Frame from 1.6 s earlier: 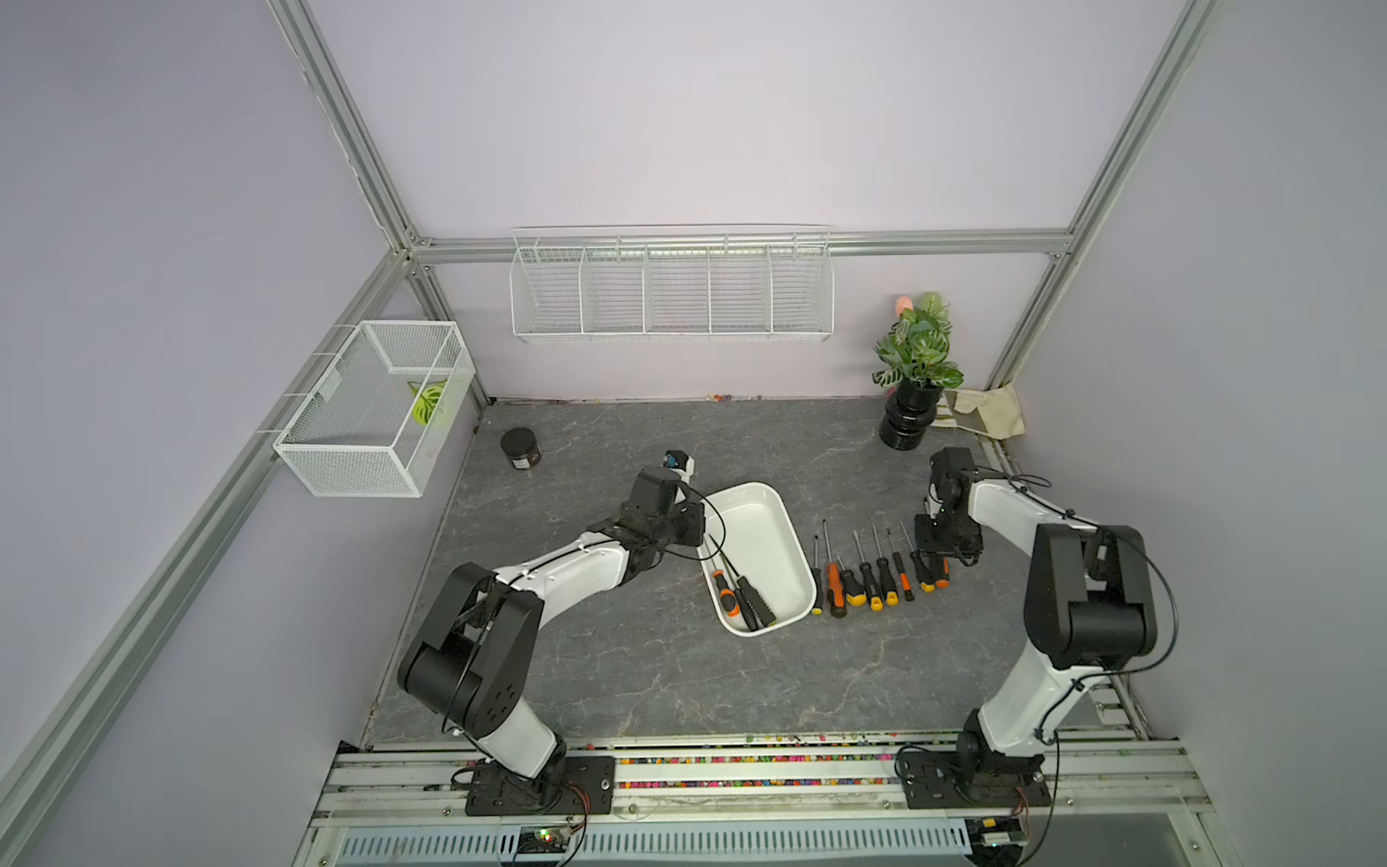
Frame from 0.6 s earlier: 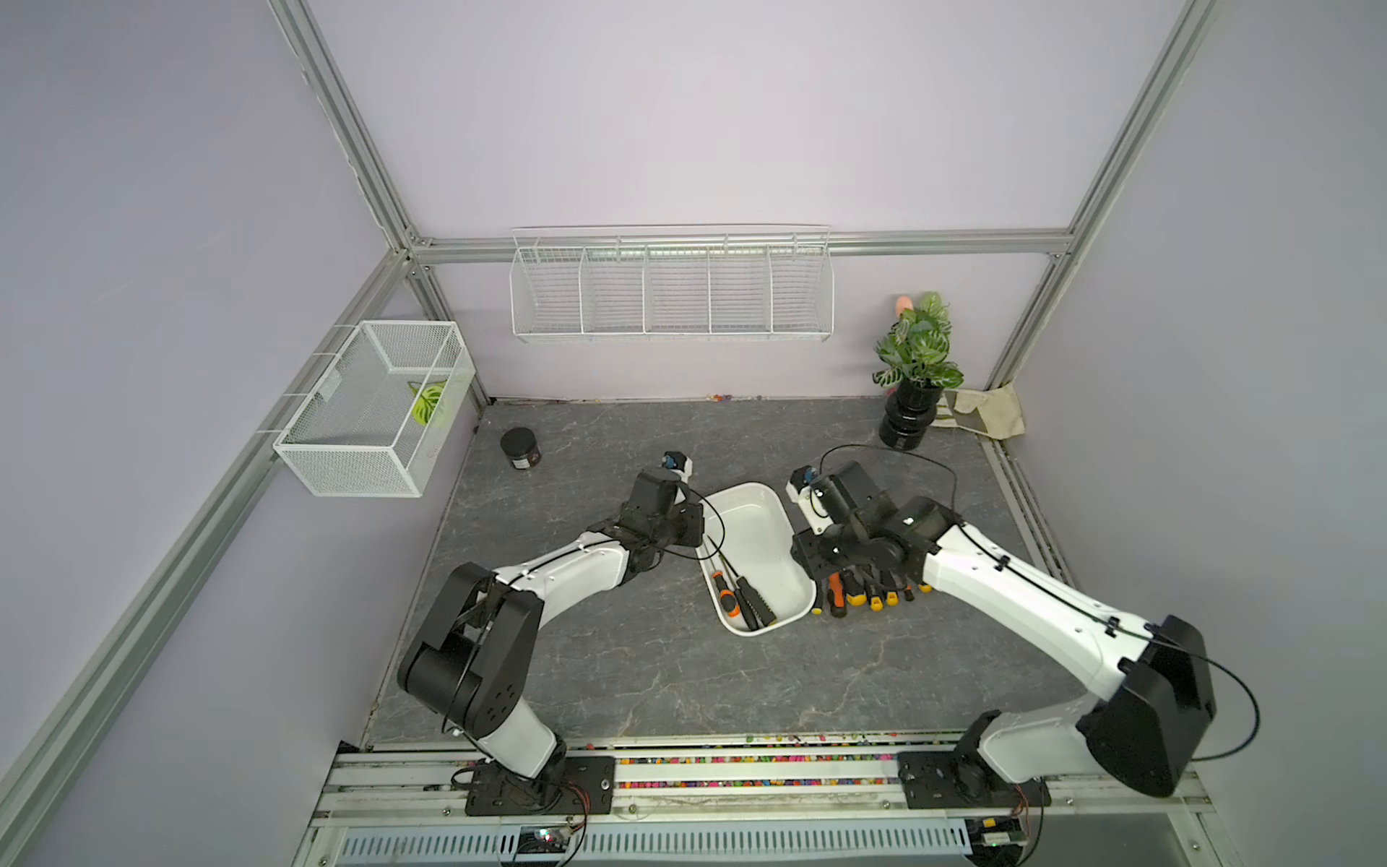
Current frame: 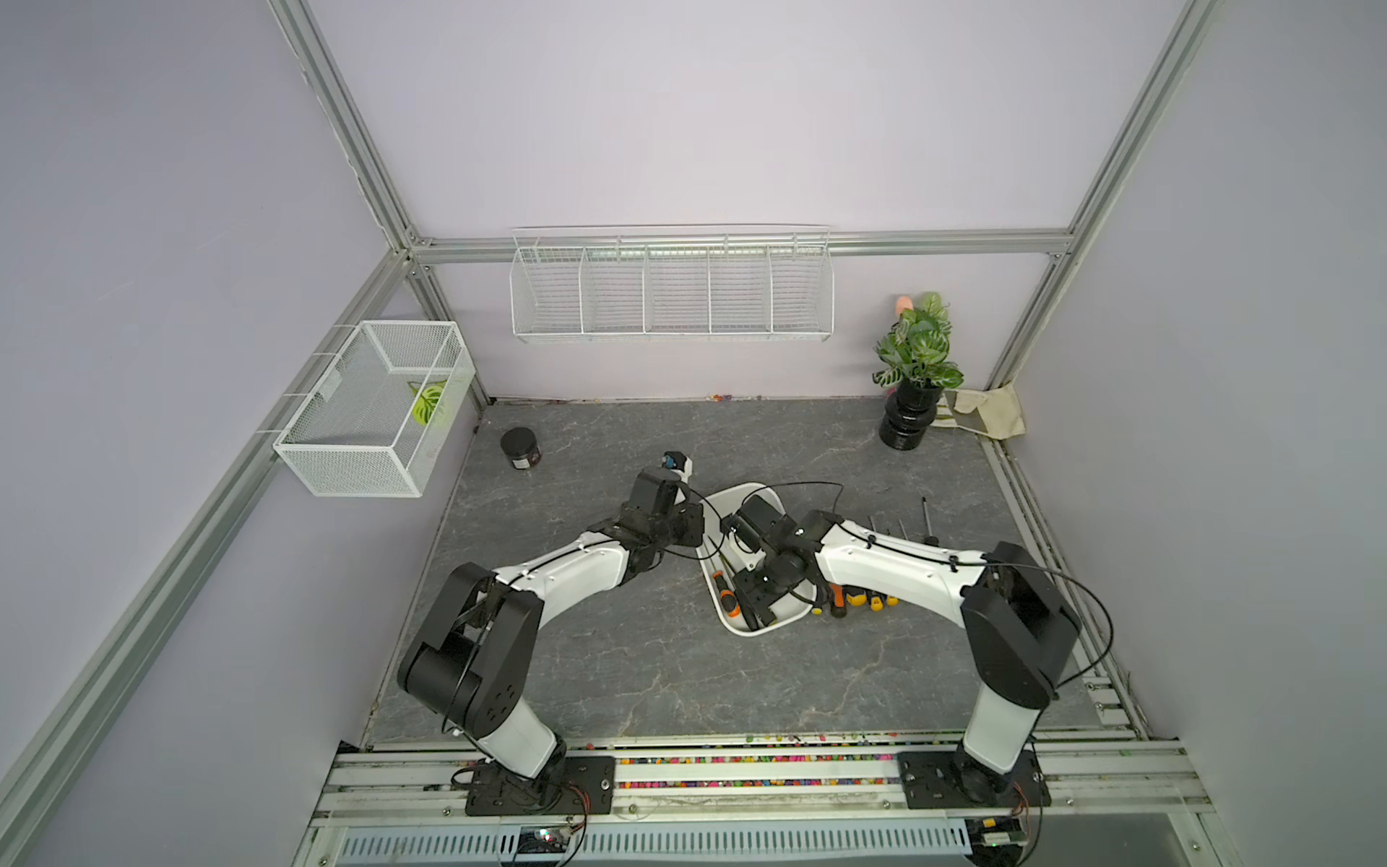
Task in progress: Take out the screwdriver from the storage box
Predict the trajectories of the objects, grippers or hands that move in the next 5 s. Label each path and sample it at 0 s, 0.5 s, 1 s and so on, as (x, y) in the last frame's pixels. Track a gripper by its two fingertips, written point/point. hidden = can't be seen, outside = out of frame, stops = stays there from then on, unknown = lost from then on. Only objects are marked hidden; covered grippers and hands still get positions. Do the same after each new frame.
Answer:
black screwdriver with yellow end: (746, 587) (747, 587) (749, 586) (750, 585) (750, 583) (752, 579) (778, 552) (836, 516) hidden (955, 533) (954, 542)
robot's right gripper: (743, 599)/(761, 586) (742, 598)/(758, 585) (747, 588)/(752, 584) (746, 589)/(753, 583) (746, 589)/(753, 583) (750, 586)/(755, 581) (759, 561)/(765, 558) (825, 528)/(831, 525) (929, 519)/(936, 518) (952, 529)/(959, 529) (952, 541)/(959, 541)

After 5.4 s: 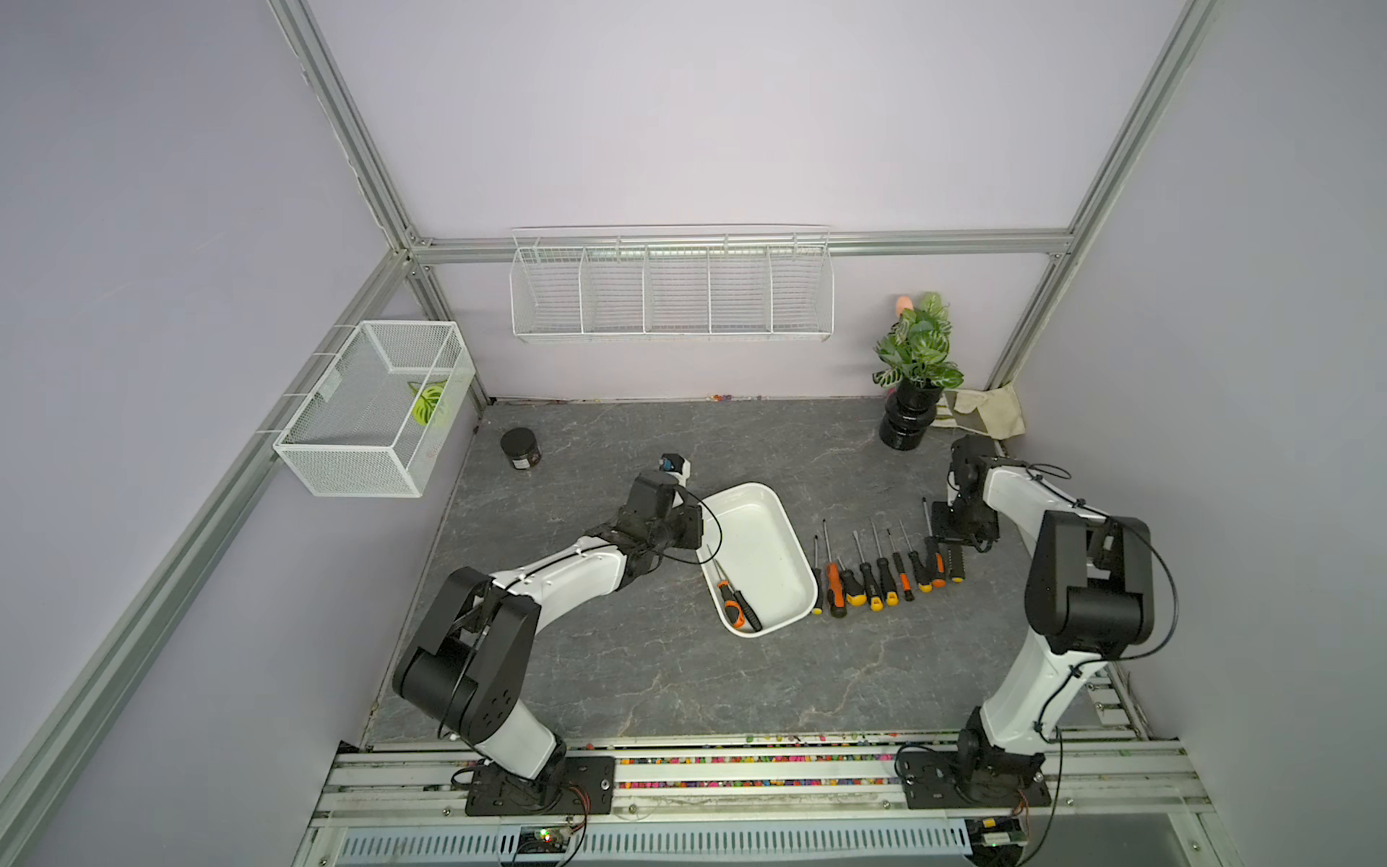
slim black screwdriver: (739, 600) (739, 600) (739, 600) (739, 600) (739, 600) (739, 600) (741, 599) (743, 598) (756, 592) (763, 590) (756, 570)
robot's right gripper: (951, 541)/(957, 541) (949, 541)/(955, 542) (942, 540)/(957, 542) (919, 514)/(938, 513) (820, 531)/(842, 524) (752, 600)/(771, 589) (738, 608)/(756, 597) (735, 602)/(751, 590) (752, 598)/(764, 588) (757, 594)/(763, 590) (747, 572)/(753, 567)

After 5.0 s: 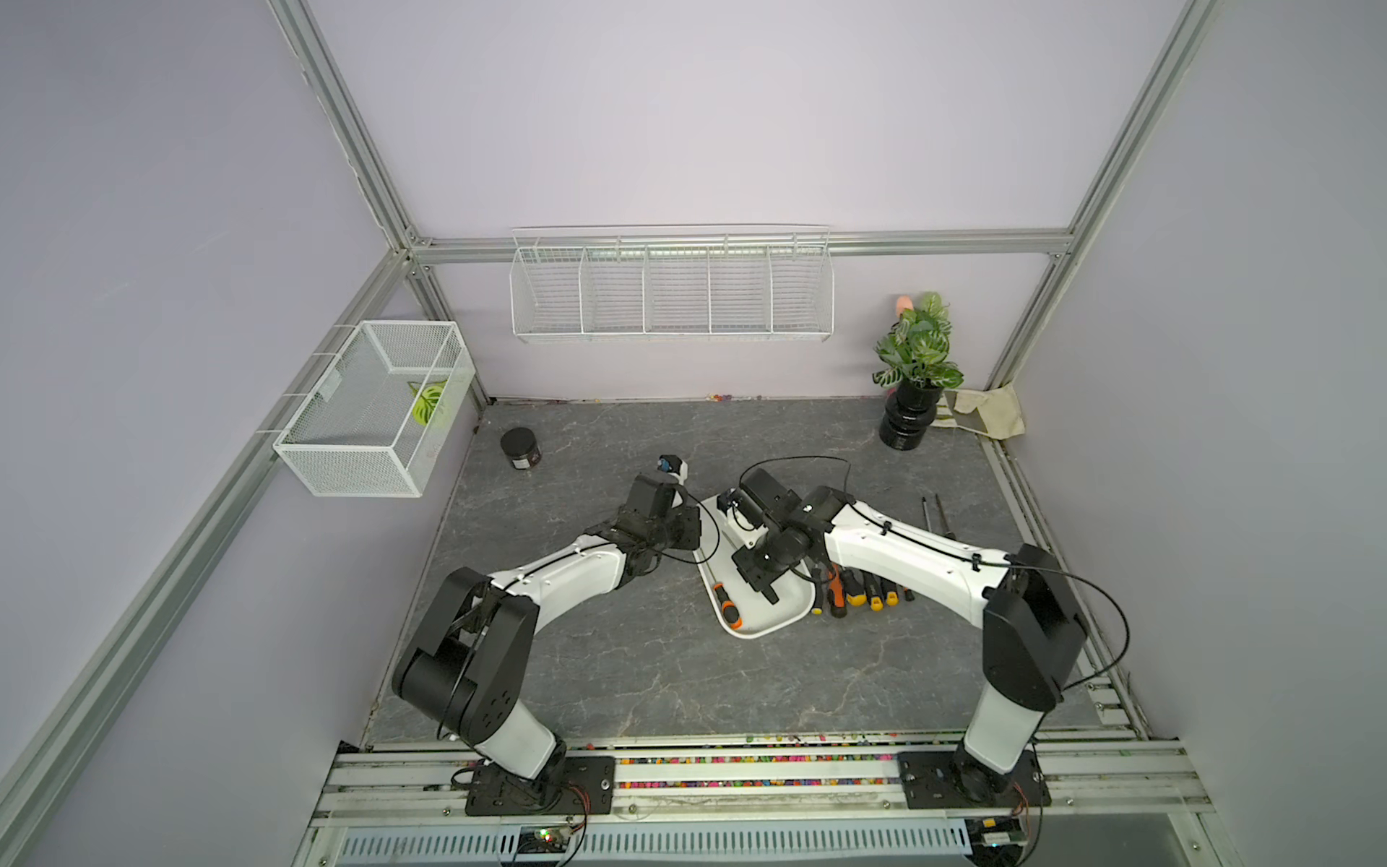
slim black screwdriver: (754, 572) (789, 544) hidden (956, 518) (968, 525) (969, 527) (970, 530) (969, 533) (966, 537) stops
robot's right gripper: (747, 572)/(753, 568) (778, 542)/(785, 538) (896, 514)/(904, 513) (950, 511)/(959, 510) (965, 517)/(973, 516) (964, 526)/(972, 524) (967, 526)/(975, 525) (967, 531)/(975, 530) (963, 543)/(971, 541) stops

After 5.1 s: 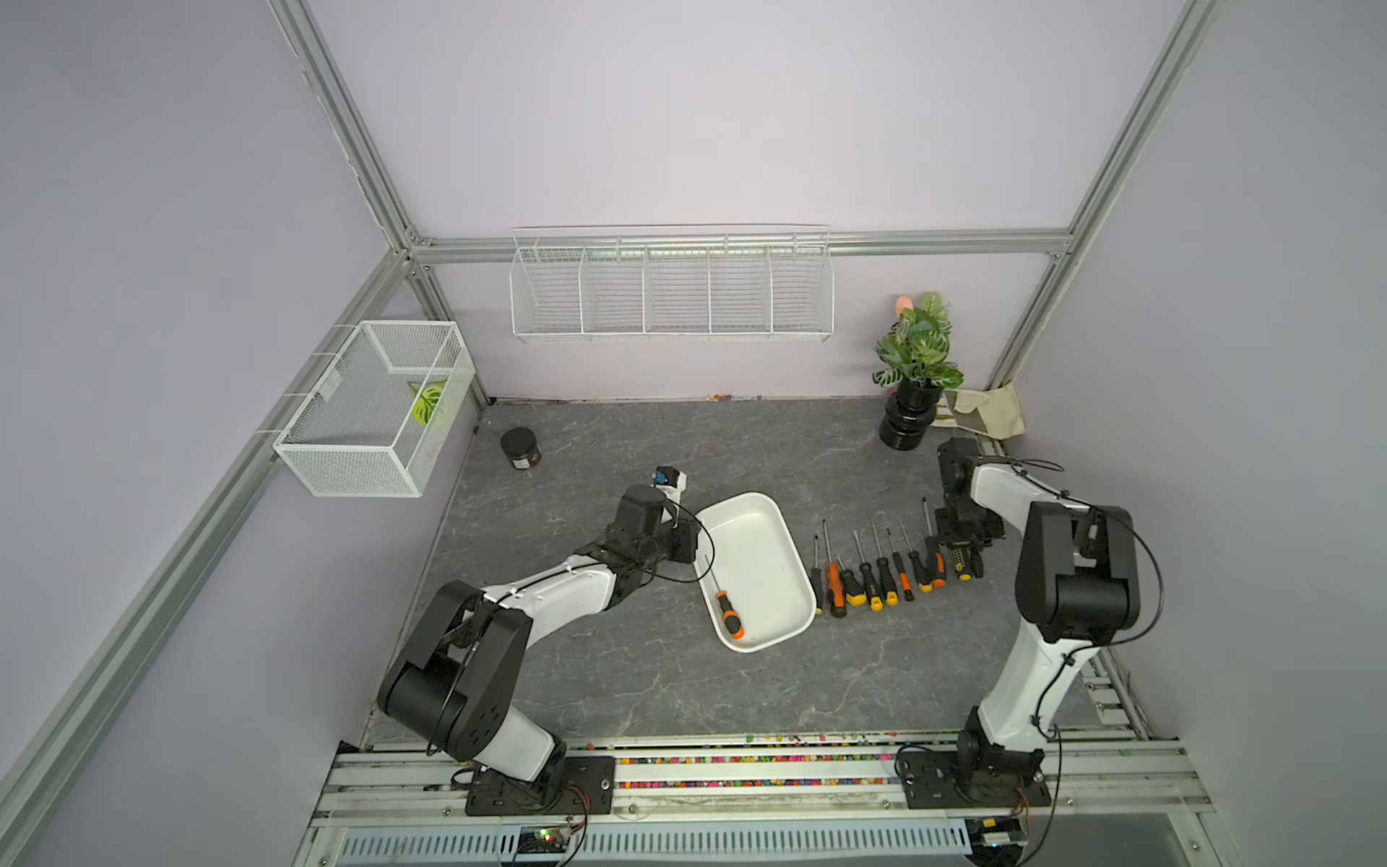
white storage box: (754, 572) (754, 572) (754, 572) (752, 572) (745, 570) (735, 566) (725, 560) stops
orange and black screwdriver: (728, 613) (728, 613) (728, 613) (726, 613) (718, 611) (704, 609) (704, 603) (701, 605) (708, 606) (720, 593) (728, 572)
robot's left gripper: (695, 526)/(698, 526) (695, 525)/(697, 525) (695, 525)/(697, 525) (693, 525)/(696, 526) (684, 528)/(687, 529) (666, 526)/(669, 526) (659, 523)/(662, 523) stops
robot's right gripper: (968, 546)/(976, 545) (965, 550)/(973, 550) (963, 550)/(975, 550) (965, 537)/(979, 538) (869, 516)/(883, 513) (761, 572)/(775, 564) (708, 600)/(722, 591) (691, 613)/(711, 600) (697, 606)/(714, 596) (707, 604)/(715, 600) (718, 563)/(726, 559)

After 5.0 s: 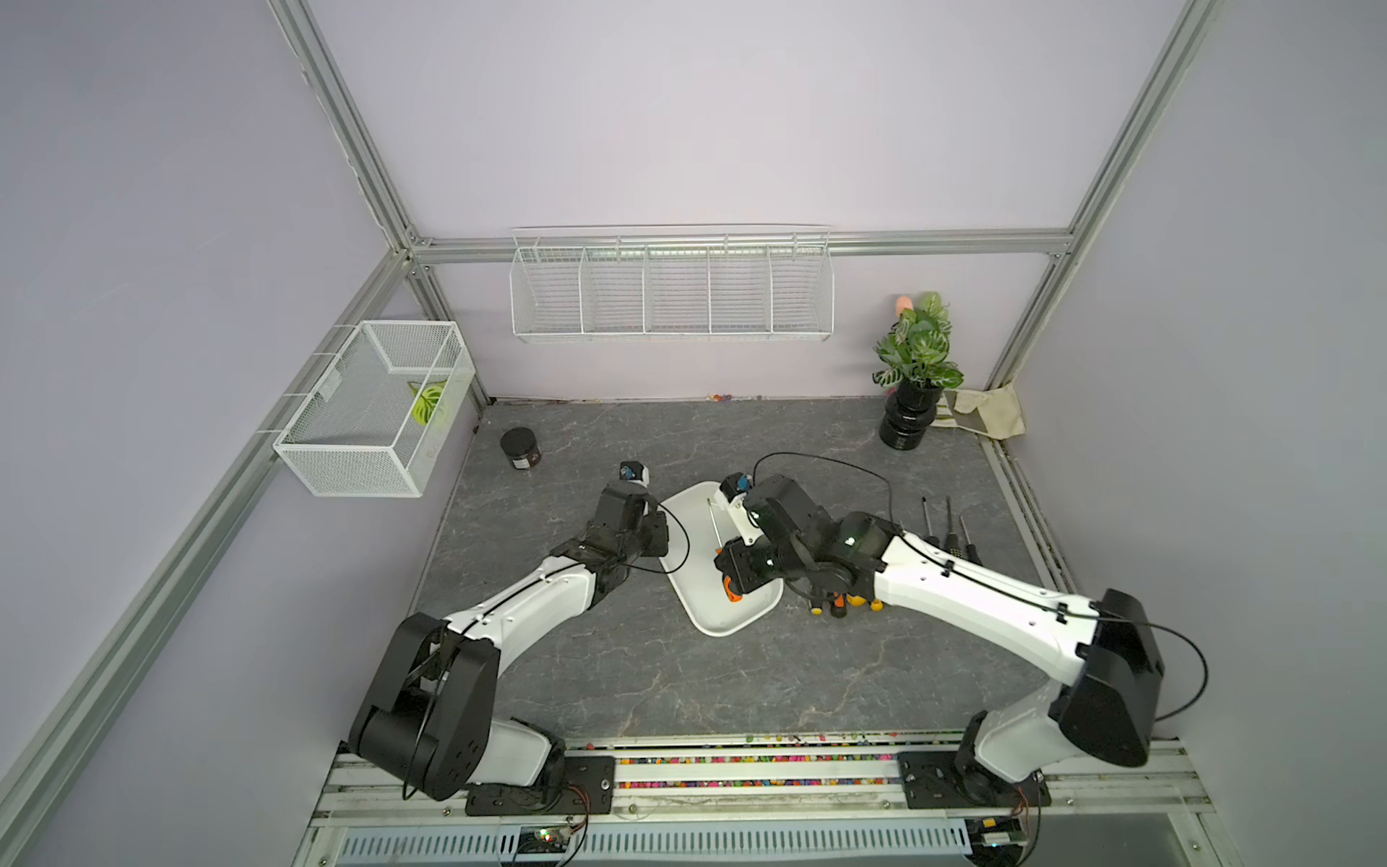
orange and black screwdriver: (728, 572) (793, 583) stops
robot's right gripper: (718, 563)/(726, 559) (786, 577)/(795, 576) (780, 572)/(789, 572) (787, 574)/(796, 574) (790, 582)/(799, 582) (789, 582)/(799, 582) (789, 583)/(804, 583) (789, 569)/(806, 570) (799, 574)/(816, 573) stops

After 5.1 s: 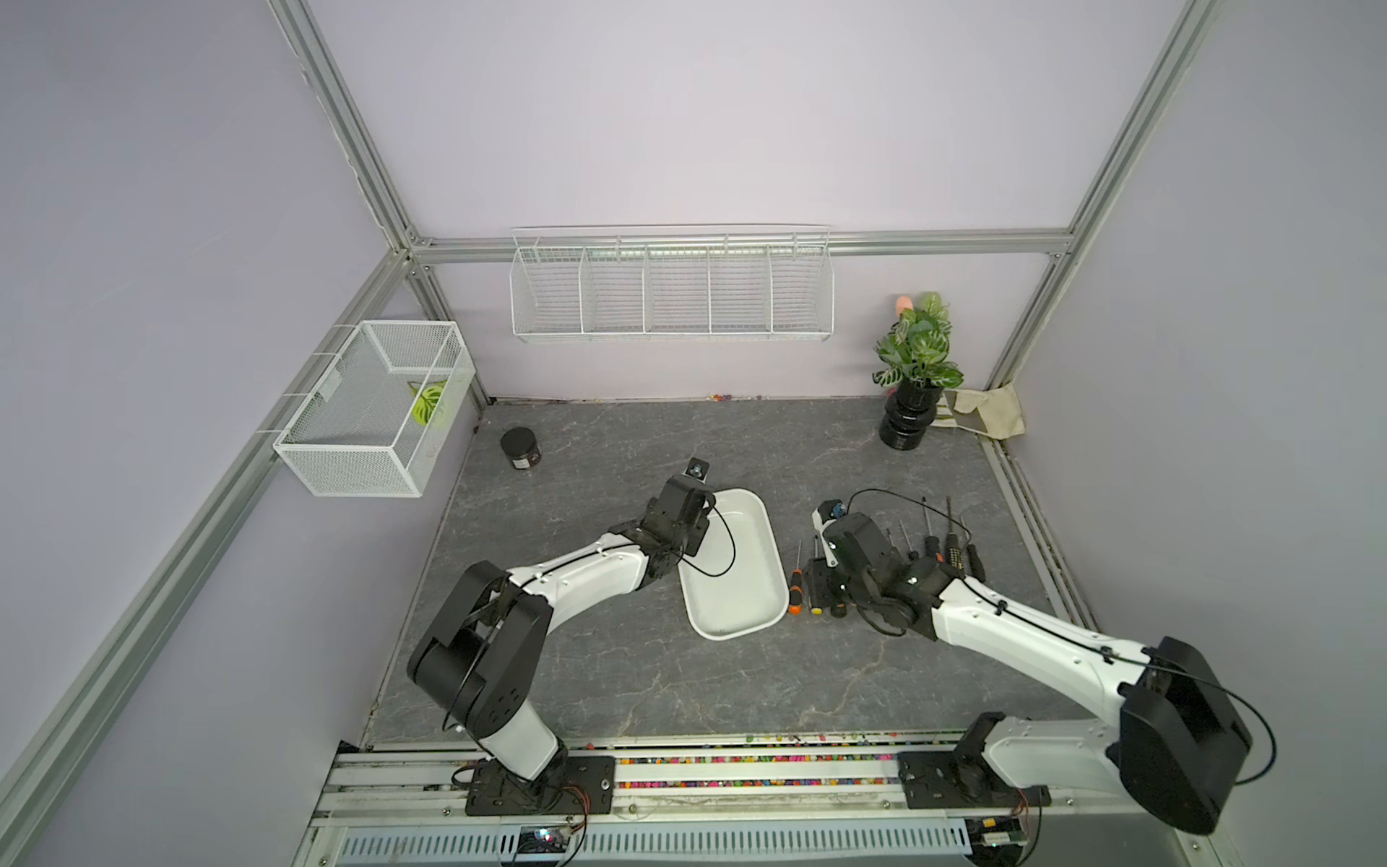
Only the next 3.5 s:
robot's left gripper: (680, 512)/(683, 514) (680, 512)/(685, 515) (671, 517)/(689, 528) (626, 479)/(682, 488) (542, 520)/(597, 496) (527, 528)/(582, 506) (516, 543)/(572, 527) (510, 525)/(563, 510)
robot's right gripper: (804, 574)/(821, 571) (810, 571)/(829, 568) (823, 562)/(844, 560) (838, 546)/(891, 542) (897, 511)/(949, 517) stops

